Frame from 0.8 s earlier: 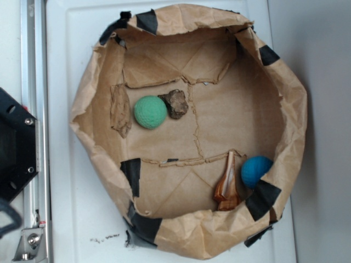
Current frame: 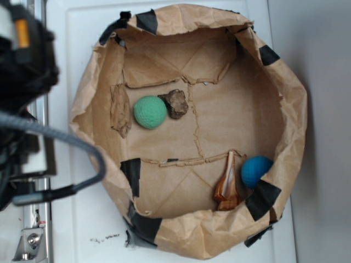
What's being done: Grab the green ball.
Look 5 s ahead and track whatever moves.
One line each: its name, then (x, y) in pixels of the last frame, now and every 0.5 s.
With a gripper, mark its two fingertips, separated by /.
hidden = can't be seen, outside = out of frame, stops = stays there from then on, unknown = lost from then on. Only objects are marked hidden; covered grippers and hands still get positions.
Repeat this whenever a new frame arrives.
robot's right gripper: (43, 73)/(52, 156) (134, 73)/(135, 142) (170, 103)/(170, 160) (155, 81)/(157, 133) (168, 67)/(171, 117) (172, 63)/(173, 110) (171, 66)/(172, 111) (168, 73)/(170, 118) (168, 81)/(170, 129) (169, 84)/(171, 130) (168, 91)/(169, 136)

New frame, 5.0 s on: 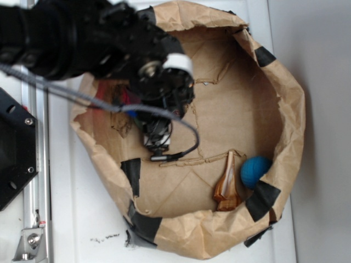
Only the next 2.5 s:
green ball: (150, 116) hidden (126, 125) (139, 105) (160, 72) (178, 45)
brown piece of wood: (121, 110) hidden hidden hidden hidden (147, 113)
robot's right gripper: (168, 91)/(169, 136) (150, 108)/(151, 144) (134, 119)/(135, 148) (122, 125)/(122, 155) (185, 54)/(191, 89) (188, 46)/(195, 84)

